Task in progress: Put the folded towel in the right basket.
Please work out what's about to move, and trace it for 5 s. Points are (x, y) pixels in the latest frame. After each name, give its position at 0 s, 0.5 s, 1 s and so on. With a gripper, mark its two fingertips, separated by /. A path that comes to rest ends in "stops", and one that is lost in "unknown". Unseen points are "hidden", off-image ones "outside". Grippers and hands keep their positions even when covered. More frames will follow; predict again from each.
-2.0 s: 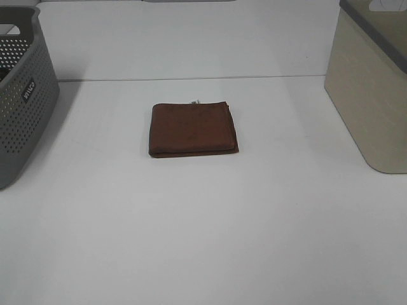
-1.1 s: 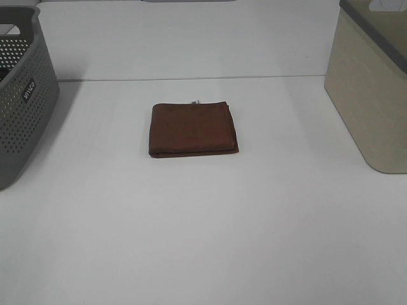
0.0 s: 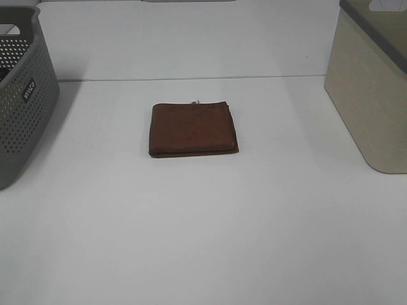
black robot gripper: outside outside outside outside outside outside (277, 1)/(312, 0) (238, 68)/(266, 72) (228, 114)/(251, 124) (211, 122)/(234, 130) (216, 125)/(228, 123)

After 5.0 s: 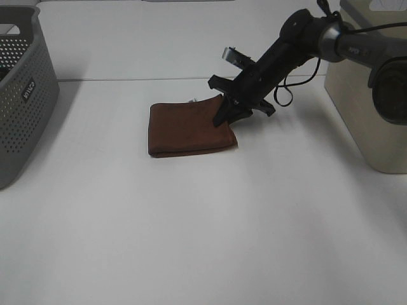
folded brown towel: (191, 128) (246, 47) (334, 11) hidden hidden hidden hidden hidden hidden hidden hidden
black robot gripper: (216, 125)/(228, 123) outside outside outside outside (372, 6)/(405, 8) outside outside outside outside outside

